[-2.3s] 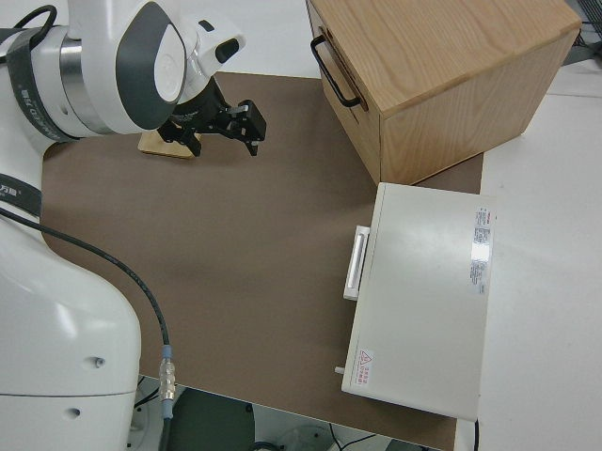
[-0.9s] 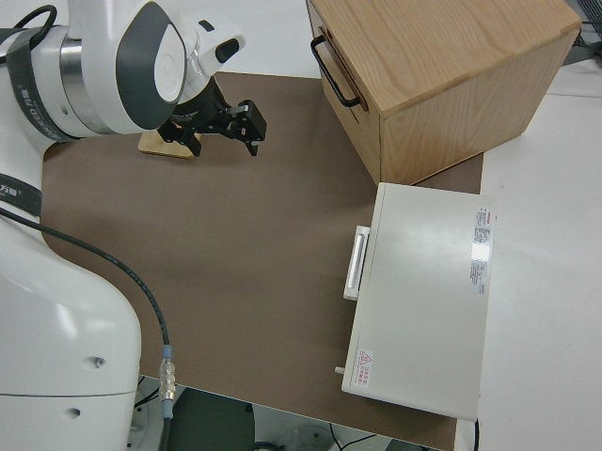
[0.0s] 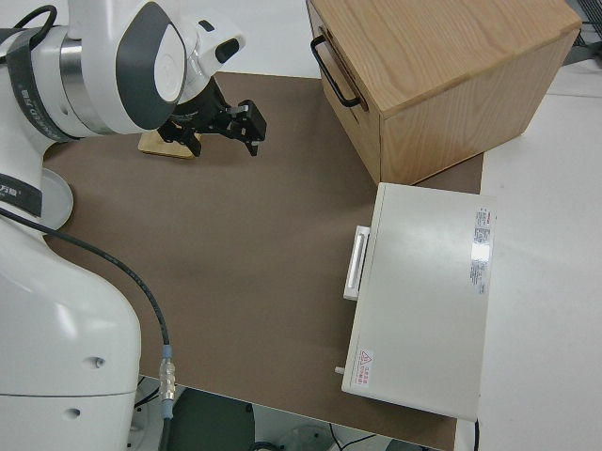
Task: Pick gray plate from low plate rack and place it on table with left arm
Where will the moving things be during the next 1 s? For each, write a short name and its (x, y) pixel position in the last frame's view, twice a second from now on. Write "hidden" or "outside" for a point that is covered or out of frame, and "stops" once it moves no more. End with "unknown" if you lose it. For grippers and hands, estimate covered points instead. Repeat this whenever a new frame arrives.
gray plate: (40, 200) (48, 213) (49, 215)

